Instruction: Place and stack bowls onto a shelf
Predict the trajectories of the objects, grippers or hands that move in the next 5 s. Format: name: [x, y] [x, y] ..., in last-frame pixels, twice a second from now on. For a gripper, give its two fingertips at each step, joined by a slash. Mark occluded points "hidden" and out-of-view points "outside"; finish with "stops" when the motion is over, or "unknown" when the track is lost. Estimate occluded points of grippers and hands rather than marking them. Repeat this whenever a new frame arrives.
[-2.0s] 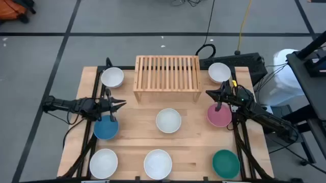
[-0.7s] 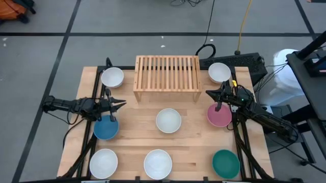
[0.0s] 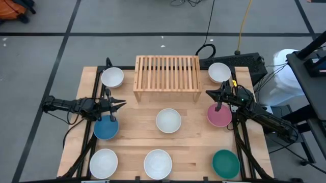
robot's right gripper: [205, 93]/[205, 93] [206, 91]/[206, 91] [206, 91]/[206, 91] [208, 89]/[208, 89] [213, 85]/[213, 85] [226, 77]/[226, 77] [224, 70]/[225, 70] [220, 72]/[223, 70] [220, 72]/[223, 71] [224, 74]/[228, 75] [224, 79]/[227, 78]

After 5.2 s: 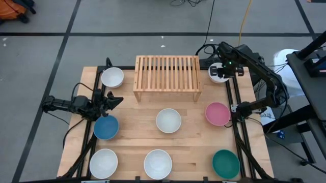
white bowl: [220, 73] [220, 73] [220, 73] [220, 73] [220, 73] [220, 73] [221, 74] [226, 75] [228, 72] [215, 56] [204, 55]
robot's right gripper: [221, 78]/[224, 78] [214, 67]/[216, 69] [211, 70]/[213, 71] [211, 77]/[214, 78] [212, 78]/[214, 78] [211, 80]/[214, 80] [212, 81]/[212, 81] [214, 79]/[214, 79] [219, 76]/[219, 76] [208, 63]/[208, 63] [192, 68]/[192, 68]

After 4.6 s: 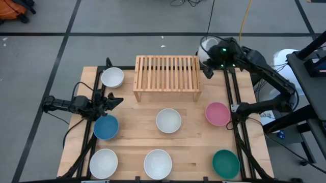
white bowl: [210, 51] [202, 57] [194, 63] [187, 67] [185, 69] stops
robot's left gripper: [124, 100]/[123, 101] [124, 100]/[123, 101] [124, 100]/[123, 101] [124, 100]/[123, 101] [124, 100]/[123, 101] [124, 100]/[123, 101] [120, 96]/[119, 97] [115, 93]/[115, 93] [104, 80]/[103, 81] [108, 76]/[108, 80] [127, 93]/[128, 98]
robot's right gripper: [203, 62]/[203, 62] [190, 69]/[190, 69] [186, 78]/[186, 78] [186, 79]/[186, 79] [186, 81]/[186, 81] [183, 83]/[183, 79] [182, 76]/[182, 72] [192, 63]/[193, 58] [201, 60]/[203, 56] [203, 57]/[204, 52] [216, 52]/[217, 47]

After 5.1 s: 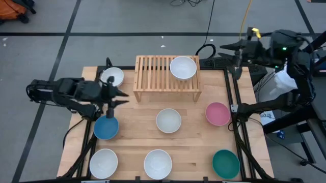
robot's left gripper: [131, 97]/[131, 102] [142, 110]/[141, 115] [156, 118]/[154, 122] [159, 124]/[157, 129] [159, 128]/[157, 132] [160, 128]/[157, 131] [160, 123]/[157, 126] [159, 126]/[156, 129] [161, 128]/[158, 131] [164, 127]/[161, 130] [163, 129]/[163, 129]
robot's right gripper: [219, 52]/[221, 47] [229, 52]/[231, 47] [238, 52]/[240, 47] [241, 58]/[242, 52] [241, 58]/[242, 52] [241, 58]/[242, 53] [240, 60]/[241, 54] stops

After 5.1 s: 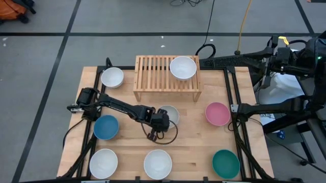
off-white bowl: [167, 117] [169, 106] [162, 89] [155, 71] [153, 65] stops
robot's left gripper: [164, 129]/[164, 129] [168, 119]/[168, 119] [158, 89]/[158, 90] [158, 73]/[158, 73] [159, 75]/[159, 75] [158, 78]/[158, 78] [157, 78]/[158, 80] [159, 73]/[160, 75] [157, 71]/[158, 74] [145, 72]/[146, 75] [128, 77]/[129, 81]
robot's right gripper: [239, 61]/[240, 55] [239, 61]/[240, 55] [239, 61]/[240, 55] [239, 61]/[240, 55] [239, 61]/[240, 55] [239, 61]/[241, 55] [239, 61]/[240, 55] [239, 61]/[241, 55] [238, 69]/[239, 64] [229, 81]/[229, 77] [217, 102]/[218, 99]

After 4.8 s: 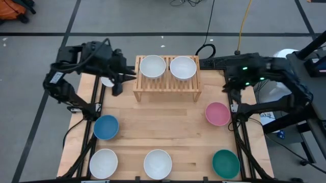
pink bowl: [218, 114] [218, 114] [218, 114] [218, 114] [218, 114] [216, 112] [220, 107] [216, 90] [210, 73] [201, 69] [192, 65]
robot's left gripper: [136, 75]/[136, 78] [123, 76]/[123, 80] [118, 75]/[118, 79] stops
robot's right gripper: [221, 92]/[222, 88] [209, 110]/[211, 108] [204, 112]/[207, 110] [203, 116]/[206, 115] [203, 118]/[206, 116] [204, 118]/[204, 118] [209, 114]/[209, 114] [216, 100]/[216, 100] [203, 82]/[203, 82] [191, 73]/[191, 73] [187, 72]/[187, 72]

